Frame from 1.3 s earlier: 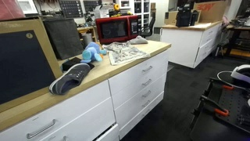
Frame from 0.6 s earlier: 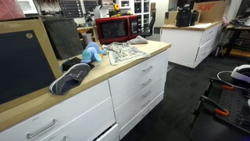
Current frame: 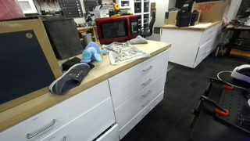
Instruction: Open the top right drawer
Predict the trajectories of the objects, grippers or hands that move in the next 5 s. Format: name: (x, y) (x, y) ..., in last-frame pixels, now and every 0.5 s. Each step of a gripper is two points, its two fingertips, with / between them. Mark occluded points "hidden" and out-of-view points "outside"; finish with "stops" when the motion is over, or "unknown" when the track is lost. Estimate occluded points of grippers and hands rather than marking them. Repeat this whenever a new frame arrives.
gripper: (188, 11)/(179, 15) (188, 22)/(177, 27) (193, 36)/(180, 40) (189, 45)/(175, 49) (188, 49)/(175, 53) (188, 49)/(175, 53) (186, 55)/(172, 56) (181, 63)/(168, 60) (171, 68)/(160, 63) (166, 71)/(156, 65) (164, 72)/(155, 66)

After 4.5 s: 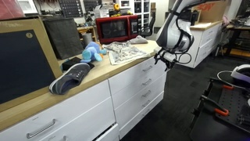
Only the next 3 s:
gripper: (166, 71)/(156, 64) (164, 72)/(155, 66) (160, 68)/(153, 62) (161, 71)/(154, 65) (159, 74)/(151, 68) (156, 76)/(148, 70) (157, 77)/(149, 71)

